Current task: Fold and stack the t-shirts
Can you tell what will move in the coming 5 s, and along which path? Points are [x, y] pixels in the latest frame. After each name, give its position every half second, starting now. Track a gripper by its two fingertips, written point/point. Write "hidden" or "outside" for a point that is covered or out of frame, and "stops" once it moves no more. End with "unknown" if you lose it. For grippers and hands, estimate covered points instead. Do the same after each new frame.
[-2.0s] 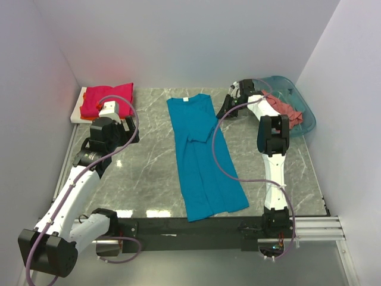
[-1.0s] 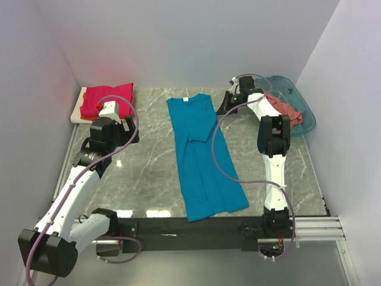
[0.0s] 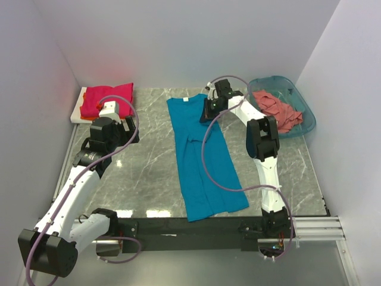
teal t-shirt: [203, 157] [203, 157] [203, 157] [203, 157] [203, 157] [203, 157] [203, 157] [203, 157] [203, 157] [202, 153] [199, 143]
robot's left gripper: [119, 133]/[138, 130] [119, 133]/[138, 130] [122, 132]/[142, 131] [182, 174]/[188, 193] [194, 212]/[196, 226] [196, 209]/[198, 220] [193, 211]/[193, 211] [196, 211]/[196, 211] [196, 211]/[196, 211] [195, 202]/[195, 202] [187, 160]/[187, 160]
robot's right gripper: [201, 122]/[201, 122] [195, 122]/[200, 122] [205, 115]/[214, 109] [237, 163]/[237, 145] [239, 182]/[240, 162] [240, 188]/[240, 170] [242, 199]/[237, 182] [241, 207]/[234, 195] [239, 209]/[236, 205] [234, 199]/[234, 199] [222, 154]/[222, 154]

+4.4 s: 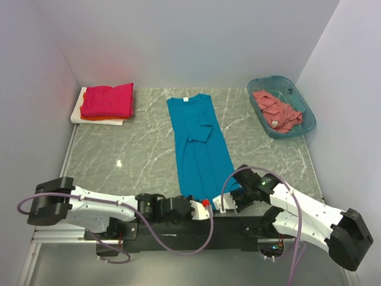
teal t-shirt: [202, 155] [199, 144] [198, 138] [198, 134] [198, 132] stops
robot's left gripper: [195, 205]/[195, 205] [188, 167]/[188, 167] [182, 138]/[182, 138] [181, 127]/[181, 127] [167, 111]/[181, 122] [154, 98]/[170, 106] [169, 154]/[174, 170] [174, 151]/[178, 167] [178, 158]/[180, 173] [178, 162]/[178, 162] [178, 163]/[178, 163]
robot's right gripper: [235, 203]/[235, 203] [224, 158]/[224, 158] [213, 133]/[213, 133] [213, 124]/[213, 124] [208, 116]/[214, 106] [222, 126]/[226, 116] [227, 160]/[226, 146] [226, 158]/[224, 144] [227, 159]/[225, 145] [227, 160]/[225, 147] [223, 163]/[221, 152]

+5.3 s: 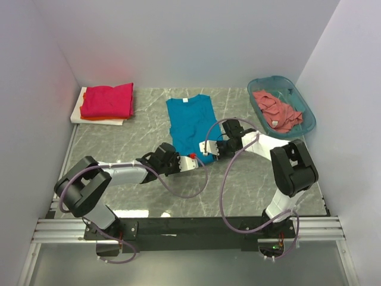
teal t-shirt: [195, 132] [202, 146] [205, 150] [204, 139] [202, 135] [202, 134] [202, 134] [202, 133] [202, 133] [202, 133] [208, 134]
robot's left gripper: [178, 164]/[178, 164] [182, 181]/[182, 181] [184, 168]/[184, 168] [179, 126]/[179, 126] [180, 116]/[180, 116] [177, 110]/[182, 118] [159, 93]/[177, 100] [162, 134]/[177, 130] [170, 133]/[185, 127] [180, 131]/[195, 124] [188, 130]/[198, 126]
robot's right gripper: [220, 157]/[219, 153] [228, 172]/[228, 172] [229, 167]/[229, 167] [217, 121]/[217, 121] [218, 116]/[218, 116] [217, 118]/[223, 110] [221, 109]/[229, 103] [222, 122]/[230, 120] [226, 123]/[234, 123] stops

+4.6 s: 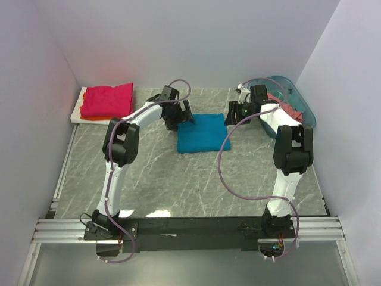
teal t-shirt: [202, 133] [210, 135] [211, 137] [187, 134] [160, 130] [148, 120] [139, 109] [133, 97] [131, 94] [128, 90] [125, 87]
robot's left gripper: [180, 131]/[195, 124] [192, 131]/[199, 128] [198, 133]/[198, 133] [164, 129]/[164, 129] [140, 122]/[140, 122] [135, 106]/[135, 106] [132, 90]/[132, 90] [129, 83]/[129, 83] [128, 81]/[128, 81] [126, 78]/[126, 78] [123, 73]/[123, 73]

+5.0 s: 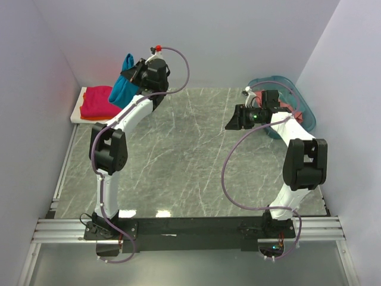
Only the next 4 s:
teal t-shirt: [125, 87] [123, 86] [117, 87] [114, 92] [108, 96] [105, 97] stops
robot's left gripper: [123, 73]/[123, 73] [119, 73]/[119, 73] [112, 73]/[112, 73] [108, 76]/[108, 76] [97, 78]/[97, 78] [93, 83]/[93, 83] [76, 81]/[91, 80] [87, 78]/[109, 74] [90, 116]/[111, 109]
robot's right gripper: [226, 128]/[232, 127] [228, 126]/[235, 126] [229, 126]/[235, 125] [228, 126]/[235, 125] [228, 127]/[234, 127] [228, 128]/[234, 127] [228, 128]/[234, 128] [228, 134]/[234, 132] [235, 135]/[242, 129]

